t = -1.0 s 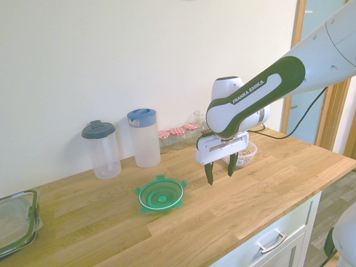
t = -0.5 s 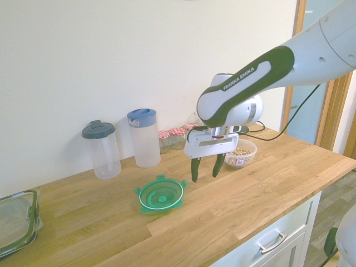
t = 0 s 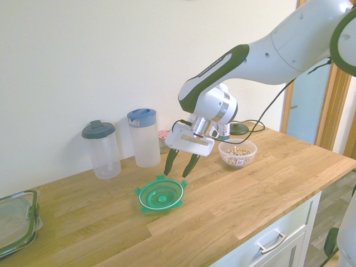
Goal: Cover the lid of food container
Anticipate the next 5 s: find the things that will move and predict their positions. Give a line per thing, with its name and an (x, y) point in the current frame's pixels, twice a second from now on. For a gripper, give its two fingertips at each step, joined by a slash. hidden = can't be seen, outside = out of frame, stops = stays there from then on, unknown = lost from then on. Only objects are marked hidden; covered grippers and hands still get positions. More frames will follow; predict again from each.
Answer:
green round container lid: (161, 195) (161, 195) (161, 195) (161, 195) (160, 195) (159, 194) (161, 190) (198, 165) (224, 138) (245, 111) (250, 114)
robot gripper: (166, 176)/(184, 177) (160, 179)/(177, 182) (156, 182)/(176, 185) (158, 186)/(177, 186) (164, 190)/(176, 187) (168, 192)/(172, 190) (170, 187)/(174, 186) (202, 157)/(205, 155) (225, 129)/(227, 127) (243, 102)/(245, 99) (247, 106)/(249, 103)

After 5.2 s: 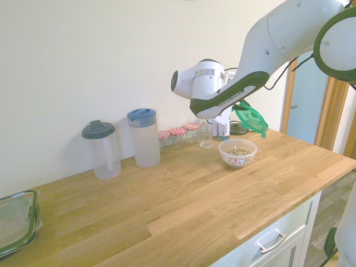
green round container lid: (251, 118) (249, 122) (247, 126) (245, 130) (246, 132) (246, 133) (244, 133) (242, 135) (240, 136) (236, 141) (234, 145)
robot gripper: (248, 111)/(249, 108) (245, 115)/(247, 112) (242, 119)/(244, 117) (240, 124)/(241, 121) (240, 125)/(242, 122) (240, 126)/(242, 123) (238, 127)/(240, 124) (235, 128)/(237, 125) (232, 131)/(235, 126) (226, 139)/(232, 126) (213, 146)/(222, 129)

